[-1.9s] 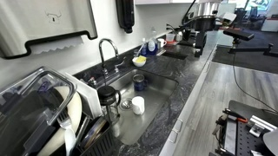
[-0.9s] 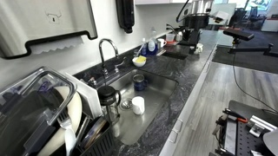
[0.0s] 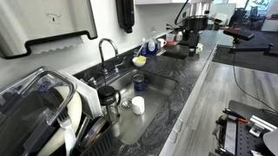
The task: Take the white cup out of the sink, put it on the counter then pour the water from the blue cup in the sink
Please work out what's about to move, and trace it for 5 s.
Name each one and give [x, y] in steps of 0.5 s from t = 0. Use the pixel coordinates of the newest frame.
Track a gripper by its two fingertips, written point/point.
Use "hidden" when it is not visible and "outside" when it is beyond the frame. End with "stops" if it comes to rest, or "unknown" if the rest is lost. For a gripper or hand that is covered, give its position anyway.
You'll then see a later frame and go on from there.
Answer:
gripper: [193, 53]/[191, 56] [193, 54]/[193, 58] [188, 51]/[188, 55] [163, 41]/[163, 48] [156, 50]/[152, 56] [156, 52]/[151, 58] [154, 67]/[142, 73] [151, 78]/[136, 80] [150, 89]/[135, 88] [150, 92]/[135, 92] [153, 96]/[138, 98]

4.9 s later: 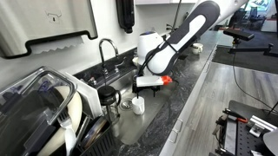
white cup: [138, 105] [138, 105] [139, 105] [139, 104] [139, 103] [139, 97] [144, 83] [154, 70] [164, 64] [167, 62] [165, 65]
gripper: [153, 96]/[138, 97] [148, 100]/[134, 101] [147, 108]/[133, 109] [144, 107]/[134, 108] [140, 107]/[137, 108] [138, 102]/[136, 102] [140, 86]/[138, 86] [152, 71]/[150, 70] [162, 64]/[161, 64] [164, 64]/[163, 63] [161, 66]/[160, 65]

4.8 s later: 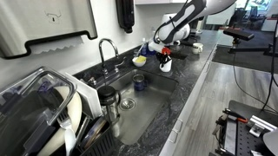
gripper: [162, 67]/[161, 66] [162, 67]/[157, 65] [161, 67]/[152, 63] [155, 70]/[144, 67] [155, 75]/[144, 72] [154, 81]/[147, 76] [153, 82]/[147, 76] [150, 82]/[146, 76] [149, 82]/[149, 76] [146, 84]/[148, 78] [144, 87]/[146, 80]

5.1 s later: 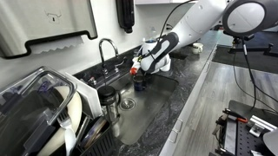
blue cup: [139, 82] [139, 83] [137, 83] [136, 84] [140, 85] [145, 81] [149, 85] hidden hidden hidden hidden
gripper: [144, 88]/[146, 81] [144, 88]/[145, 84] [143, 86]/[144, 84] [142, 87]/[143, 85] [148, 85]/[148, 84] [153, 80]/[153, 79] [157, 82]/[156, 81] [158, 77]/[157, 76] [158, 77]/[156, 76] [156, 76]/[154, 75] [154, 74]/[152, 73]

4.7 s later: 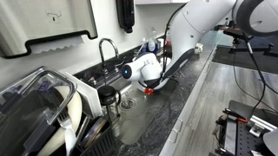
gripper: [155, 75]/[154, 75] [154, 73]/[152, 73] [153, 72]/[152, 71] [154, 71]/[152, 70] [153, 69]/[151, 69] [152, 69]/[151, 68] [151, 68]/[149, 68] [151, 68]/[149, 68] [152, 71]/[150, 71] [154, 79]/[153, 78] [151, 81]/[150, 80]

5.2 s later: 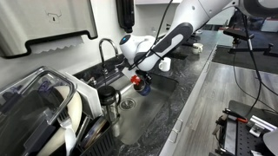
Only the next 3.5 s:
blue cup: [142, 88] [137, 91] [135, 91] [138, 89] [140, 88] [142, 90] stops
gripper: [149, 82]/[148, 81] [146, 89]/[145, 87] [143, 91]/[143, 90] [144, 92]/[144, 90] [148, 91]/[148, 89] [149, 92]/[149, 89] [148, 92]/[149, 85] [149, 88]/[150, 80]

